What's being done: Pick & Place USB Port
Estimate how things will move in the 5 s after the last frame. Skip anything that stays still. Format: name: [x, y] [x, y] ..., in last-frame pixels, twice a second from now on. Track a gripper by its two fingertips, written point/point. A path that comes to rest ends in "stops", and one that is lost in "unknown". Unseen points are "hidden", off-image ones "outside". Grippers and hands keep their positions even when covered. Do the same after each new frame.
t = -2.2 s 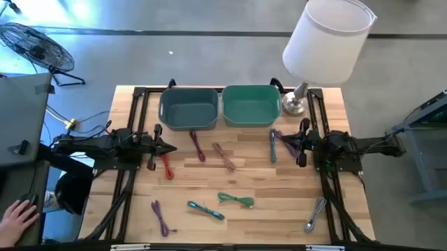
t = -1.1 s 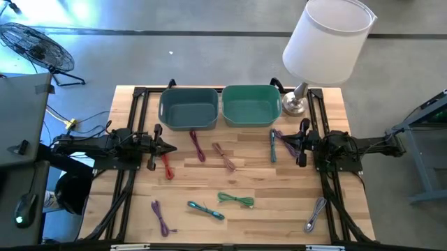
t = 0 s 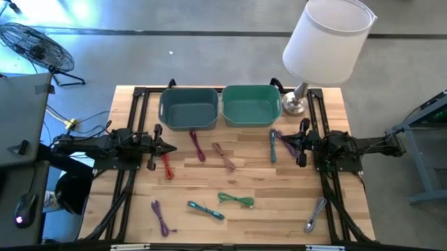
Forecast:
robot's left gripper: [177, 150]/[177, 150] [177, 150]/[177, 150] [177, 150]/[177, 150] [177, 150]/[177, 150] [177, 150]/[177, 150] [176, 150]/[176, 150] [177, 143]/[177, 143] stops
robot's right gripper: [281, 138]/[281, 138] [281, 137]/[281, 137] [282, 136]/[282, 136] [282, 136]/[282, 136] [281, 138]/[281, 138] [281, 138]/[281, 138] [279, 129]/[279, 129] [286, 147]/[289, 140] [292, 154]/[296, 145] [289, 156]/[293, 147] [290, 151]/[291, 150]

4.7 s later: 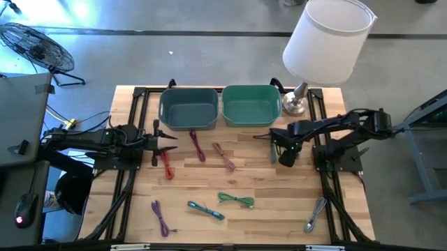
purple coiled cable: hidden hidden [263, 149] [232, 161] [215, 164] [212, 163] [212, 163] [212, 161] [205, 148] [196, 132] hidden
robot's left gripper: [178, 139]/[177, 146] [178, 141]/[177, 149] [179, 139]/[178, 147] [191, 142]/[190, 151] [205, 151]/[203, 159] [212, 164]/[208, 171] [212, 165]/[207, 172] [214, 161]/[210, 168] [213, 160]/[213, 160] [185, 110]/[185, 111] [183, 109]/[183, 109]
robot's right gripper: [289, 155]/[292, 149] [292, 152]/[292, 151] [274, 157]/[274, 157] [238, 161]/[238, 161] [218, 161]/[218, 161] [217, 160]/[217, 160] [217, 158]/[217, 158] [216, 155]/[216, 155] [217, 156]/[217, 155] [227, 159]/[227, 151] [227, 159]/[228, 152]

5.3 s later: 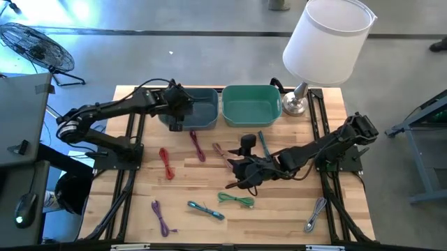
maroon coiled cable: [198, 146] [198, 146] [198, 146] [198, 146] [198, 146] hidden hidden [191, 162] [188, 155] [187, 148] [200, 153]
robot's left gripper: [186, 107]/[186, 113] [194, 124]/[189, 131] [190, 141]/[186, 144] [194, 143]/[190, 145] [200, 141]/[195, 144] [199, 146]/[194, 148] [192, 149]/[191, 149] [186, 154]/[186, 154] [192, 154]/[192, 155] [190, 146]/[190, 147] [202, 154]/[202, 155]
robot's right gripper: [228, 160]/[228, 152] [230, 160]/[230, 153] [234, 169]/[234, 162] [238, 180]/[237, 173] [240, 181]/[239, 173] [240, 181]/[239, 173] [241, 182]/[240, 175] [245, 185]/[243, 177] [245, 179]/[245, 171] [240, 174]/[240, 165] [225, 167]/[226, 154]

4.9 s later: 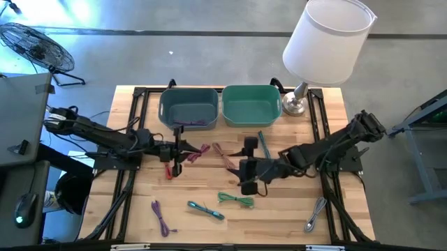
maroon coiled cable: [198, 153] [207, 152] [214, 157] [217, 156] [223, 151] [242, 127] hidden hidden [240, 112] stops
robot's left gripper: [201, 154]/[201, 155] [207, 154]/[207, 156] [218, 160]/[217, 161] [220, 161]/[220, 163] [221, 156]/[220, 161] [213, 141]/[212, 146] [199, 136]/[199, 141] [199, 136]/[198, 141] [198, 137]/[198, 142] [198, 142]/[197, 147] [198, 144]/[196, 149]
robot's right gripper: [227, 169]/[227, 157] [217, 166]/[216, 153] [214, 168]/[214, 155] [214, 166]/[214, 156] [216, 157]/[216, 156] [240, 131]/[240, 130] [247, 102]/[247, 101] [245, 105]/[247, 99] [241, 121]/[242, 113] [248, 177]/[246, 169] [248, 200]/[247, 192]

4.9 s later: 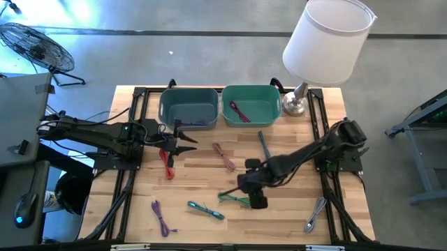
green coiled cable: [236, 199] [236, 198] [234, 200] [235, 184] [232, 180] [224, 173] [214, 164] [210, 157] [210, 153] [195, 129] hidden
robot's left gripper: [198, 143]/[197, 149] [196, 148]/[194, 153] [195, 155]/[192, 160] [200, 156]/[198, 161] [208, 146]/[207, 154] [214, 154]/[210, 163] [216, 156]/[212, 165] [215, 153]/[212, 163] [214, 158]/[214, 159] [205, 129]/[205, 129] [190, 109]/[190, 110]
robot's right gripper: [247, 194]/[246, 185] [245, 212]/[244, 203] [243, 202]/[243, 200] [241, 187]/[241, 186] [244, 180]/[244, 180] [228, 160]/[228, 160] [222, 157]/[222, 157] [220, 156]/[220, 155] [218, 155]/[218, 154] [222, 160]/[222, 156] [227, 156]/[229, 150]

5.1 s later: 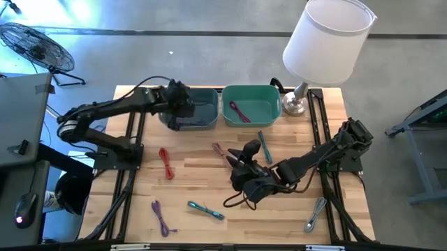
shiny teal coiled cable: [206, 210] [206, 210] [206, 210] [206, 210] [206, 210] [206, 210] [206, 210] [206, 208] [208, 205] [221, 196] [235, 183]
robot's left gripper: [189, 108]/[189, 108] [189, 104]/[187, 112] [187, 136]/[183, 142] [186, 184]/[180, 191] [198, 202]/[193, 209] [202, 205]/[198, 212] [202, 202]/[199, 210] [200, 204]/[197, 212] [199, 204]/[199, 205] [215, 190]/[214, 191] [235, 173]/[235, 174]
robot's right gripper: [227, 157]/[228, 151] [230, 157]/[231, 151] [233, 157]/[234, 151] [236, 178]/[236, 171] [242, 195]/[241, 188] [252, 211]/[251, 203] [257, 218]/[255, 210] [257, 218]/[256, 210] [258, 218]/[256, 211] [269, 217]/[269, 210] [279, 214]/[280, 207]

